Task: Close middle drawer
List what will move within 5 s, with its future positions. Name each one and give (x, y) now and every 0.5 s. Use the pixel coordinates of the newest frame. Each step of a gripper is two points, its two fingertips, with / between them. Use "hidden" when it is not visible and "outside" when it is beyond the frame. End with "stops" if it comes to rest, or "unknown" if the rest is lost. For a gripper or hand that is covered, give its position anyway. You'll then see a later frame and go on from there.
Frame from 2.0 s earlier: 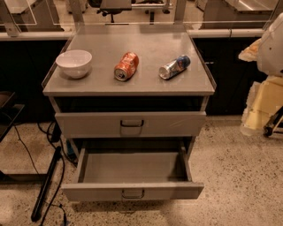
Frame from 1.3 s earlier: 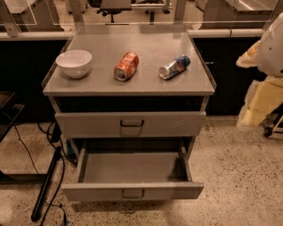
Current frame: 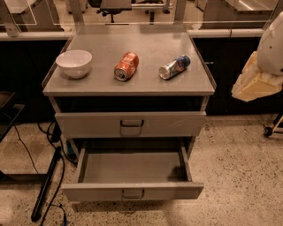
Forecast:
robot gripper: (234, 96)/(233, 91) (219, 126)/(217, 121) (203, 151)/(201, 146) (203, 153)/(201, 148) (194, 167)/(193, 163) (185, 183)/(183, 179) (180, 190)/(178, 186) (174, 197)/(172, 193) (169, 203)/(167, 200) (164, 207)/(162, 204) (163, 202)/(161, 199)

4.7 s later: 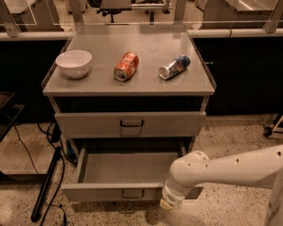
gray drawer with black handle: (133, 173) (133, 173) (133, 173) (133, 173) (133, 172) (133, 169) (133, 159) stops
robot gripper: (164, 206)/(161, 203) (163, 199)/(160, 196) (162, 196)/(160, 194) (162, 195)/(160, 193) (160, 200)/(158, 197) (158, 207)/(155, 205) (156, 216)/(153, 214) (158, 208)/(155, 206) (160, 199)/(158, 197) (161, 190)/(159, 188) (157, 181)/(155, 178)

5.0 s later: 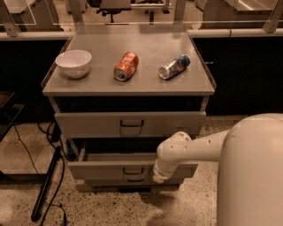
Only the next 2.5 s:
gray drawer with black handle: (133, 158) (133, 158) (133, 158) (133, 157) (133, 157) (132, 152)
robot gripper: (157, 181)/(155, 178) (155, 176)/(153, 174) (155, 174)/(152, 172) (154, 174)/(152, 172) (154, 174)/(152, 172) (150, 187)/(148, 185)

